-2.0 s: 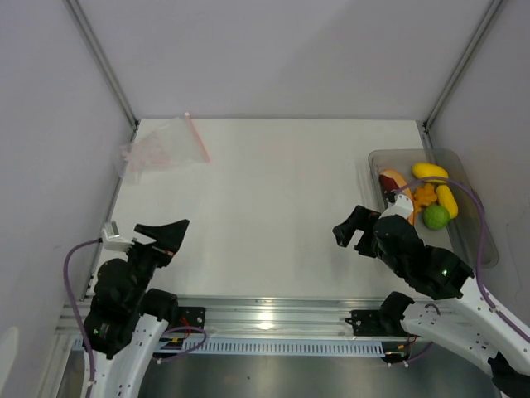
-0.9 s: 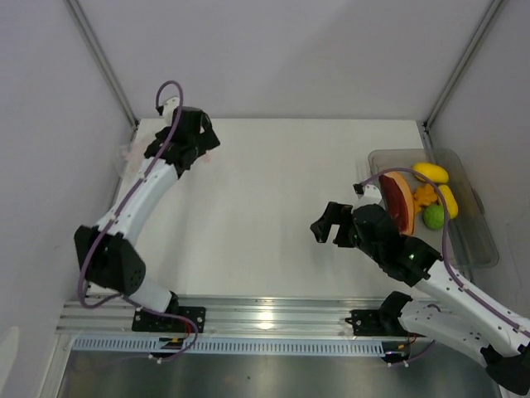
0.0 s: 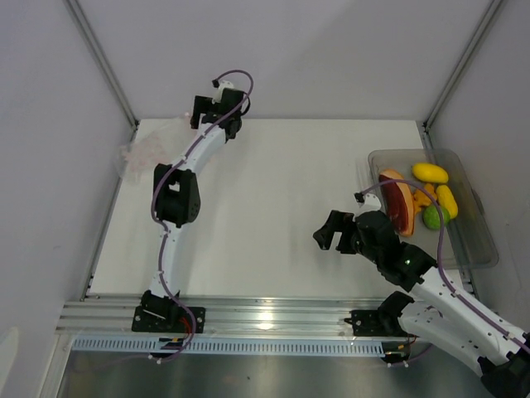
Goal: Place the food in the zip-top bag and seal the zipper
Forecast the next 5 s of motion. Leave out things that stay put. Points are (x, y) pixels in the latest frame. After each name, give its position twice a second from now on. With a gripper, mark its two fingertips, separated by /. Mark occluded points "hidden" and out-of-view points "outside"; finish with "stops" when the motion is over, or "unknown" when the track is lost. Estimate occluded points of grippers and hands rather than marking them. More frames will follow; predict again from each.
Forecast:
clear zip-top bag with pink zipper: (163, 149) (163, 149) (163, 149) (162, 149) (162, 152) (185, 170) (229, 207) (245, 236) (248, 245) (249, 251) (249, 259)
robot's left gripper: (192, 123)/(216, 125) (195, 140)/(214, 152) (178, 153)/(201, 161) (186, 162)/(193, 163) (190, 169)/(190, 169) (213, 176)/(213, 176) (247, 232)/(247, 232) (259, 256)/(259, 256) (261, 259)/(261, 259) (256, 261)/(257, 262) (249, 255)/(264, 263)
robot's right gripper: (315, 235)/(340, 237) (311, 236)/(334, 238) (311, 237)/(334, 238) (310, 238)/(333, 239) (310, 238)/(333, 239) (310, 237)/(333, 239) (304, 239)/(324, 246) (297, 250)/(312, 261) (286, 248)/(299, 258) (285, 246)/(285, 246) (289, 235)/(289, 235)

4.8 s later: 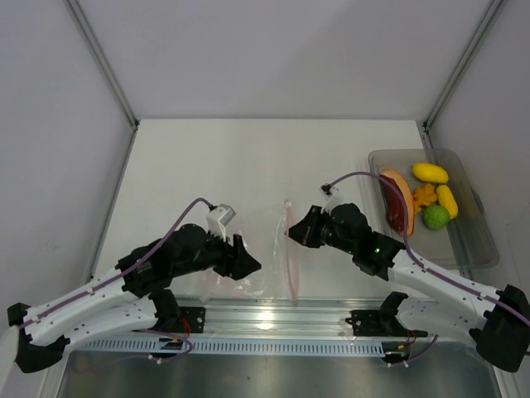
clear zip-top bag with pink zipper: (251, 256) (244, 264) (241, 266) (241, 265) (243, 261) (247, 252) (251, 239) (258, 241) stops
robot's left gripper: (245, 257)/(260, 265) (265, 258)/(280, 267) (270, 258)/(282, 265) (270, 260)/(272, 261) (262, 246)/(262, 246) (263, 242)/(263, 242) (267, 227)/(267, 227) (275, 229)/(275, 229) (275, 236)/(275, 236) (276, 233)/(276, 233) (275, 232)/(275, 232)
robot's right gripper: (287, 232)/(287, 232) (285, 243)/(285, 243) (280, 244)/(280, 244) (282, 245)/(282, 245) (296, 246)/(296, 246) (295, 243)/(307, 242) (320, 217)/(350, 221) (394, 198)/(417, 219) (391, 204)/(412, 223) (395, 214)/(417, 233) (389, 207)/(408, 224)

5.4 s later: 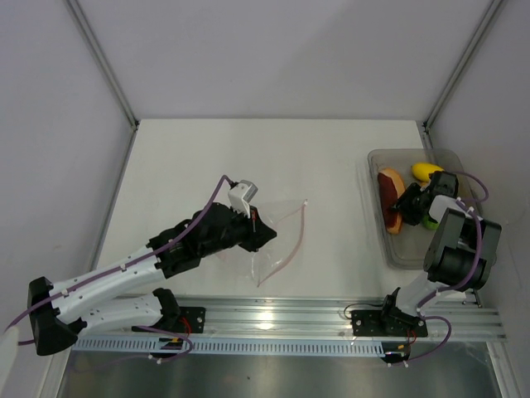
clear zip-top bag with pink zipper: (260, 240) (258, 239) (254, 234) (248, 225) (247, 224) (248, 226) (247, 230) (247, 231) (248, 229) (247, 232) (246, 238)
toy bacon slab: (392, 200) (393, 186) (373, 186) (334, 223) (325, 248) (309, 252) (292, 245) (279, 234) (269, 221) (261, 223) (254, 235)
robot's left gripper: (275, 232)/(275, 232) (273, 238)/(273, 238) (270, 229)/(270, 229) (257, 216)/(257, 216) (258, 215)/(258, 215) (262, 214)/(262, 214) (262, 220)/(262, 220) (264, 222)/(264, 222) stops
robot's right gripper: (389, 209)/(396, 216) (392, 208)/(393, 209) (376, 191)/(377, 192) (340, 242)/(341, 242) (336, 264)/(337, 264) (317, 267)/(318, 267) (300, 255)/(301, 255) (281, 244)/(282, 245) (273, 232)/(275, 233) (266, 228)/(268, 229) (258, 230)/(273, 235)

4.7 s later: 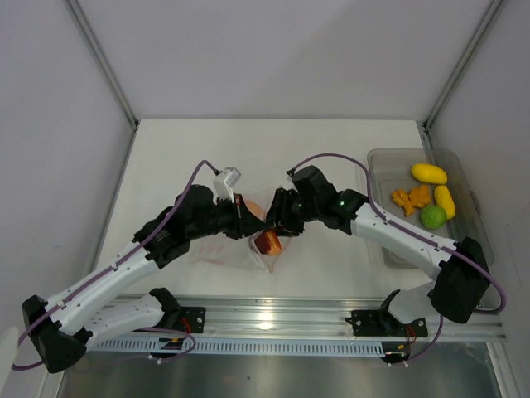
clear zip-top bag with pink zipper: (246, 235) (246, 241) (245, 241) (245, 243) (246, 244) (247, 243) (249, 243) stops
toy bacon slab: (258, 227) (250, 244) (249, 245) (249, 247) (249, 248) (250, 249) (250, 249) (250, 247) (250, 247) (251, 247) (258, 249)
robot's left gripper: (265, 225)/(265, 225) (264, 225)/(264, 225) (264, 226)/(264, 226) (264, 230)/(264, 230) (265, 234)/(265, 234) (271, 233)/(271, 233) (275, 234)/(275, 234) (277, 233)/(277, 233) (277, 233)/(277, 233) (276, 233)/(276, 233) (272, 232)/(272, 232)
robot's right gripper: (260, 230)/(269, 233) (262, 234)/(276, 238) (310, 217)/(327, 221) (372, 194)/(399, 212) (407, 209)/(423, 235) (422, 212)/(432, 238) (425, 208)/(435, 232) (427, 208)/(437, 232) (429, 206)/(438, 225) (432, 202)/(442, 222) (409, 179)/(424, 198)

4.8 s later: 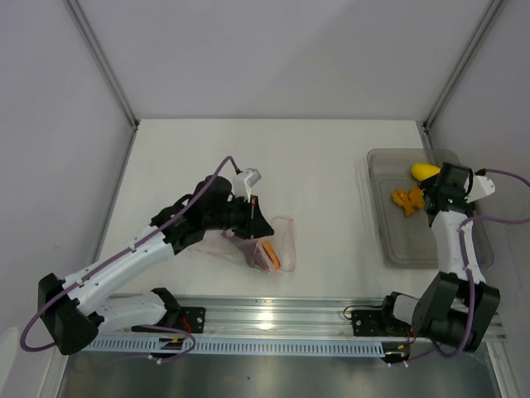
clear zip-top bag with pink zipper: (248, 244) (261, 247) (278, 242) (286, 238) (283, 239) (281, 241) (277, 240) (272, 238) stops
toy bacon slab: (253, 248) (268, 251) (284, 249) (291, 247) (288, 249) (284, 249) (280, 248) (274, 245) (269, 243) (266, 241) (266, 240)
round green fruit: hidden (345, 191) (318, 216) (291, 238) (255, 252) (250, 255) (245, 256) (241, 251) (237, 245) (234, 241) (234, 240)
robot's left gripper: (273, 232)/(273, 232) (275, 230)/(275, 230) (284, 217)/(284, 217) (291, 210)/(291, 210) (290, 215)/(290, 215) (291, 216)/(291, 216) (283, 218)/(283, 218) (281, 219)/(281, 219) (289, 223)/(289, 223) (293, 226)/(293, 226) (296, 227)/(296, 227)
robot's right gripper: (429, 187)/(440, 209) (350, 180)/(367, 185) (306, 232)/(317, 216) (288, 237)/(302, 220) (287, 227)/(307, 208) (304, 209)/(331, 198) (369, 174)/(397, 192) (422, 180)/(438, 206) (434, 189)/(451, 211) (428, 190)/(449, 208) (429, 198)/(451, 215)

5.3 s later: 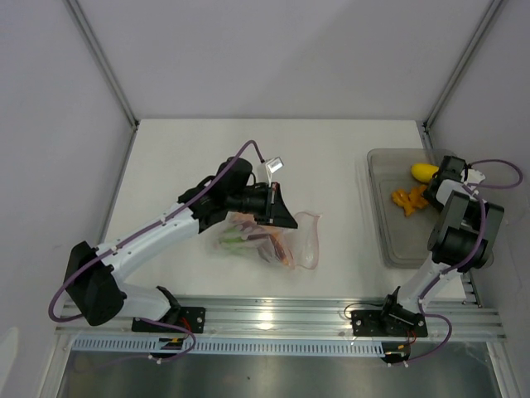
clear zip-top bag with pink zipper: (271, 239) (274, 237) (274, 237) (274, 238) (272, 241) (269, 243) (263, 245) (260, 240) (264, 236) (269, 235) (273, 235)
toy bacon slab: (266, 240) (269, 238) (270, 238) (270, 238) (268, 243) (270, 248) (270, 251) (269, 246) (272, 242) (276, 243) (280, 244)
round green fruit: (234, 240) (237, 240) (238, 240) (237, 240) (236, 241) (237, 246) (237, 250) (234, 247) (237, 248) (243, 245) (250, 242)
yellow toy corn cob: hidden hidden hidden hidden hidden (405, 181) (343, 189) (297, 234) (295, 237) (289, 233) (282, 232)
robot's left gripper: (297, 225)/(297, 225) (299, 223)/(299, 223) (299, 224)/(299, 224) (299, 224)/(299, 224) (294, 229)/(294, 229) (287, 228)/(287, 228) (274, 230)/(274, 230) (272, 221)/(272, 221) (277, 216)/(277, 216) stops
robot's right gripper: (435, 203)/(456, 221) (432, 200)/(453, 217) (436, 203)/(447, 212) (433, 203)/(440, 208) (426, 191)/(435, 196) (396, 197)/(404, 202) (339, 210)/(346, 210) (307, 251)/(312, 245) (309, 255)/(316, 249) (286, 251)/(295, 246) (288, 232)/(298, 228)

